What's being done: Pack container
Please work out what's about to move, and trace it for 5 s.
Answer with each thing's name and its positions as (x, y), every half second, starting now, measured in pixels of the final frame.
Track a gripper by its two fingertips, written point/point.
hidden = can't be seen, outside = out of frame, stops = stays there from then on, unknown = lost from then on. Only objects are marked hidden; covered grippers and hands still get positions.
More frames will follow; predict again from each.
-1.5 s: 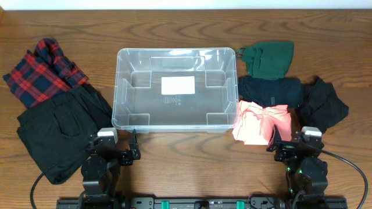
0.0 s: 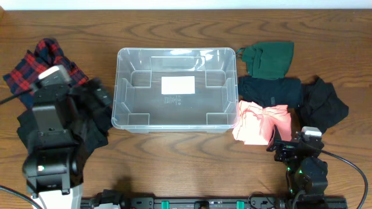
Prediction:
large black folded pants: (63, 130) (63, 130) (63, 130) (63, 130) (63, 130) (63, 130) (65, 127) (59, 112) (30, 74) (129, 55) (181, 57)
robot's left gripper: (64, 98)/(95, 81) (16, 150)/(31, 116) (14, 161)/(25, 133) (32, 161)/(40, 139) (29, 162)/(38, 140) (33, 156)/(42, 136) (42, 143)/(44, 138) (44, 120)/(44, 119) outside (119, 35)/(120, 34) (181, 45)/(182, 45)

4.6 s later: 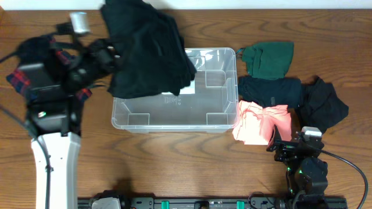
large black folded pants: (149, 51) (189, 58) (184, 79) (179, 96) (176, 97) stops
red and navy plaid shirt: (51, 82) (51, 82) (51, 82) (51, 82) (51, 82) (51, 82) (51, 82) (51, 81) (56, 75) (61, 75) (54, 51)
robot's left gripper: (135, 39)/(135, 39) (186, 49)/(186, 49) (172, 78)/(173, 77) (148, 86)/(160, 81) (92, 61)/(112, 49) (24, 99)/(36, 78) (24, 107)/(28, 88) (32, 109)/(35, 90) (44, 95)/(48, 83) (50, 88)/(51, 85) (36, 51)/(36, 50)

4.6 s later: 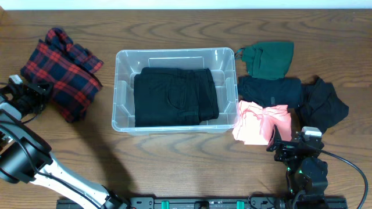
large black folded pants: (175, 97) (175, 97) (175, 97) (175, 97) (175, 97) (177, 94) (178, 92) (175, 92) (174, 90) (175, 88) (177, 86)
red and navy plaid shirt: (63, 74) (52, 45) (164, 44) (170, 64) (177, 85) (190, 76) (188, 77) (174, 85) (170, 84) (172, 82) (174, 80)
clear plastic bin: (176, 91) (176, 91) (176, 91) (176, 91) (176, 91) (177, 87) (178, 85) (175, 85) (174, 83) (176, 81) (178, 79)
robot's left gripper: (51, 86)/(51, 83) (40, 42)/(41, 41) (155, 39)/(156, 40) (199, 72)/(200, 72) (169, 88)/(172, 87) (179, 63)/(181, 63) (175, 81)/(177, 81) (134, 87)/(151, 84) (129, 66)/(156, 60) (151, 96)/(168, 92) (157, 89)/(174, 86)

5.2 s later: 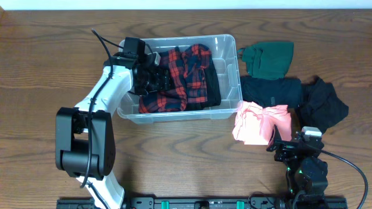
large black folded pants: (178, 85) (170, 85) (162, 86) (160, 86) (160, 86) (160, 86) (160, 86) (159, 86) (159, 86) (156, 84) (156, 84)
red and navy plaid shirt: (175, 79) (166, 80) (157, 82) (155, 82) (155, 82) (155, 82) (155, 82) (154, 82) (153, 82) stops
clear plastic bin: (178, 78) (170, 79) (162, 80) (160, 81) (160, 81) (160, 81) (160, 81) (159, 81) (158, 81) (155, 79) (155, 79)
robot's left gripper: (156, 89)/(172, 86) (134, 87)/(150, 82) (139, 90)/(159, 88) (89, 57)/(121, 51) (69, 89)/(96, 71) (91, 91)/(104, 86) (95, 80)/(101, 79) (94, 71)/(99, 70) (96, 71)/(99, 70) (97, 63)/(98, 63) (89, 66)/(111, 63)
robot's right gripper: (275, 126)/(305, 130) (275, 126)/(305, 130) (275, 126)/(305, 130) (275, 126)/(305, 130) (275, 126)/(305, 130) (270, 127)/(300, 129) (270, 127)/(299, 129) (270, 127)/(299, 129) (270, 127)/(299, 129) (270, 127)/(299, 129) (269, 123)/(298, 126)

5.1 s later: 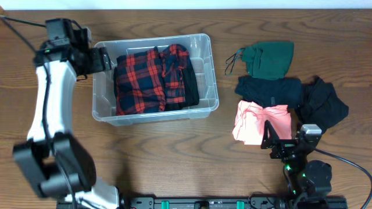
small black garment with white tag: (321, 106) (321, 106) (321, 106) (321, 106) (321, 106) (320, 105) (318, 105) (305, 62) (206, 52) (181, 72) (182, 69)
robot's left gripper: (85, 63)/(109, 59) (36, 84)/(67, 65) (21, 98)/(51, 73) stops
robot's right gripper: (267, 121)/(295, 122) (264, 105)/(292, 108) (269, 68)/(298, 73) (341, 95)/(360, 119) (334, 107)/(345, 130) (323, 107)/(332, 124) (325, 114)/(327, 116) (318, 63)/(319, 64) (205, 49)/(205, 48) (190, 70)/(191, 70) (190, 71)/(191, 72)

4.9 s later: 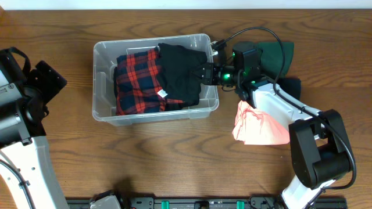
small black garment with white tag: (182, 73) (180, 56) (178, 81) (187, 82) stops
robot's right gripper: (190, 71)/(191, 72) (187, 54)/(189, 55) (187, 78)/(189, 77) (193, 76)/(205, 72) (189, 45)/(200, 41) (190, 79)/(191, 78) (183, 70)/(199, 65) (277, 34)/(301, 39) (296, 53)/(310, 64) (275, 59)/(283, 66) (278, 59)/(279, 60)

